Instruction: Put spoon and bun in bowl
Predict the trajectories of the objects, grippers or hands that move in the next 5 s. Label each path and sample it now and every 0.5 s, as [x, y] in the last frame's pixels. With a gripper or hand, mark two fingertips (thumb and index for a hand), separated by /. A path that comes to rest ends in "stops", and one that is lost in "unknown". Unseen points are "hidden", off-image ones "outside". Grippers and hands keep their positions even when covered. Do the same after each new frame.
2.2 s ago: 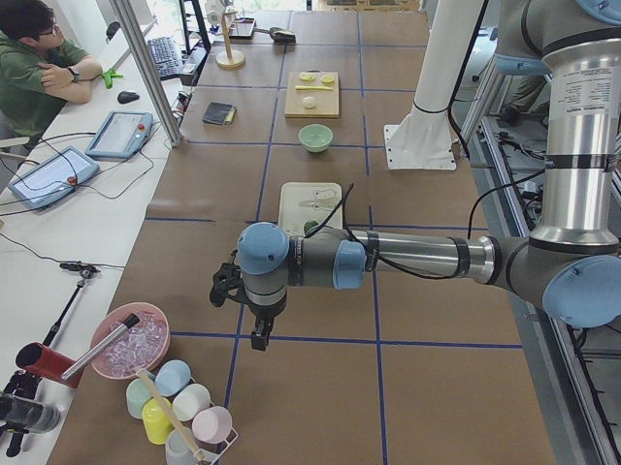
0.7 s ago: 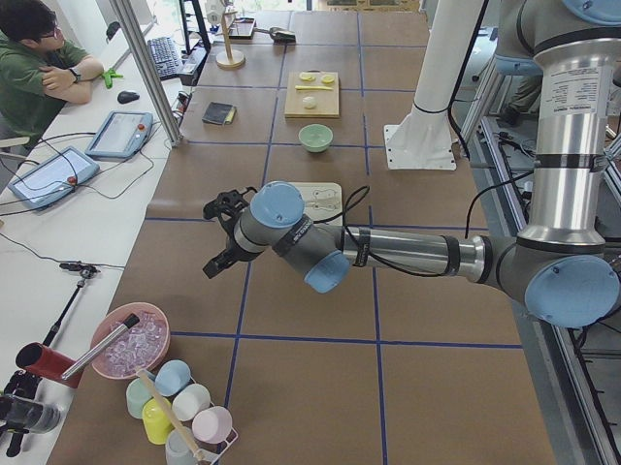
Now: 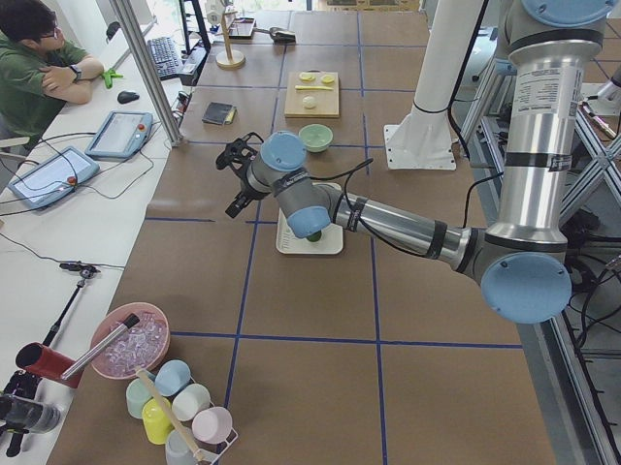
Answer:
white spoon: hidden hidden hidden [318, 204] [318, 204] [318, 204] [318, 204] [318, 202] [316, 179] [314, 156] [313, 142]
hand (with wristwatch) on the left: [41, 69]/[44, 78] [41, 69]/[44, 78] [41, 69]/[44, 78] [42, 70]/[44, 78] [43, 71]/[44, 79] [43, 71]/[44, 80] [43, 71]/[44, 80] [43, 71]/[44, 81] [44, 73]/[46, 84] [45, 75]/[49, 86] [46, 77]/[50, 89]
robot's left gripper: [233, 211]/[254, 190] [270, 202]/[283, 181] [300, 205]/[304, 186] [306, 206]/[308, 193] [307, 206]/[308, 194] [307, 206]/[308, 195] [307, 207]/[308, 198] [307, 205]/[308, 201] [307, 191]/[307, 187] [305, 161]/[303, 158] [309, 144]/[307, 141]

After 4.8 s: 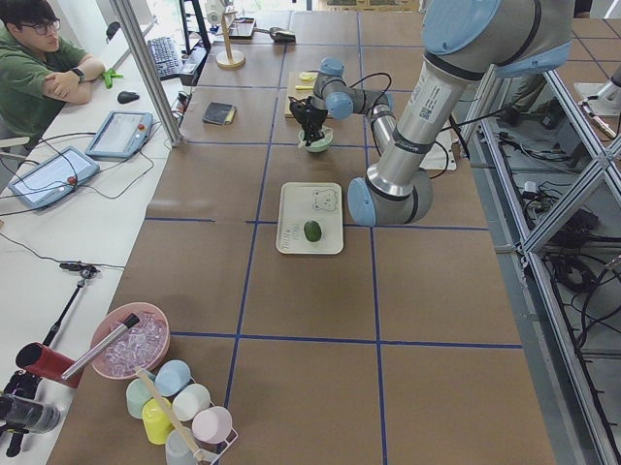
robot's left gripper: [308, 146]/[306, 143] [311, 144]/[309, 141] [308, 146]/[306, 143] [307, 148]/[303, 142] [302, 147]/[301, 131] [263, 159]/[275, 145] [213, 223]/[236, 205] [231, 311]/[250, 281] [261, 318]/[275, 284] [264, 324]/[278, 290] [264, 324]/[278, 290]
robot's right gripper: [295, 2]/outside [295, 2]/outside [295, 2]/outside [295, 2]/outside [295, 1]/outside outside [295, 3]/outside [301, 22]/[296, 14] [304, 55]/[301, 46] [303, 88]/[301, 78] [308, 99]/[306, 89]

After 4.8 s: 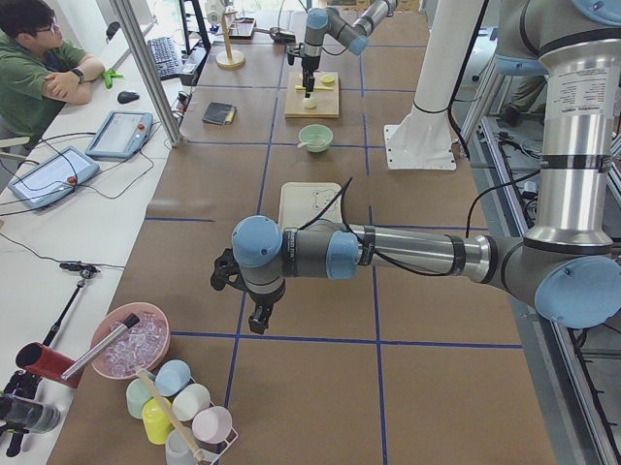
round white bun: [309, 102] [309, 102] [309, 104] [310, 111] [311, 118] [313, 126] [316, 135] stops
robot's right gripper: [306, 97]/[304, 87] [311, 104]/[308, 93] [311, 106]/[309, 98] [309, 104]/[308, 102] [309, 112]/[309, 110] [313, 128]/[313, 126] [317, 138]/[316, 133] [317, 140]/[316, 126] [307, 120]/[306, 107] [283, 70]/[279, 58] [283, 24]/[278, 14]

